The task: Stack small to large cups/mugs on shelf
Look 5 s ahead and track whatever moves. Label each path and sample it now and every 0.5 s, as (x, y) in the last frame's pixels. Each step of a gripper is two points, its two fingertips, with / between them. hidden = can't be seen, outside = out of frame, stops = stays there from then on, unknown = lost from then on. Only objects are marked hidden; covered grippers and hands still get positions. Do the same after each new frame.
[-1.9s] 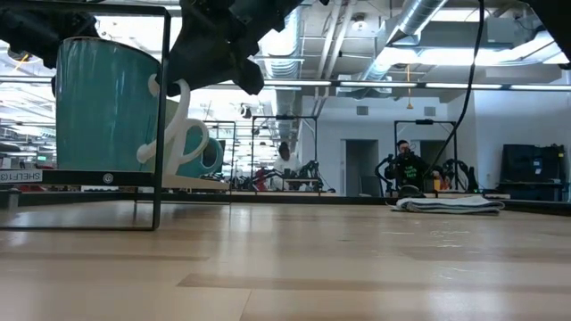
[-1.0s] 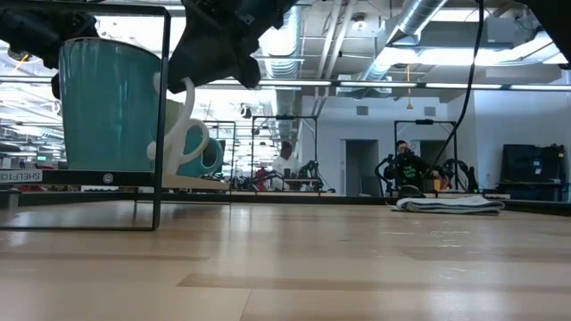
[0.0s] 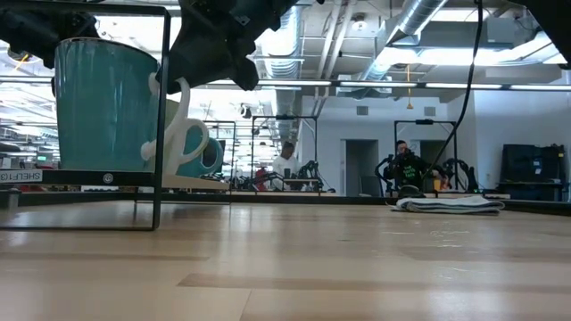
robot's left gripper: (123, 90)/(127, 70) (123, 90)/(127, 70) (123, 90)/(127, 70) (123, 90)/(127, 70) (123, 90)/(127, 70) (123, 90)/(127, 70) (123, 90)/(127, 70) (123, 90)/(127, 70) (124, 88)/(128, 69) (135, 66)/(137, 47) (137, 53)/(141, 36)
robot's right gripper: (161, 80)/(167, 87) (158, 77)/(168, 89) (149, 67)/(166, 88) (146, 64)/(163, 85) (149, 67)/(164, 86) (147, 65)/(162, 84) (167, 84)/(182, 103) (223, 122)/(236, 137) (267, 55)/(275, 65) outside outside/(348, 6)

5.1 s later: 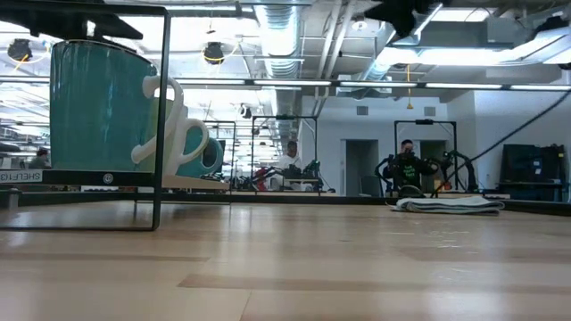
robot's left gripper: (135, 55)/(141, 40) (129, 75)/(137, 60) (140, 67)/(144, 53) (141, 86)/(147, 72) (150, 98)/(156, 83) (153, 106)/(158, 91) stops
robot's right gripper: outside/(360, 13) (400, 32)/(393, 47) (412, 45)/(403, 61) (426, 48)/(416, 64) (439, 41)/(427, 58) (455, 32)/(442, 49) (452, 40)/(440, 55) (447, 60)/(437, 71) (441, 88)/(432, 102) (435, 87)/(432, 100) (435, 88)/(432, 100)

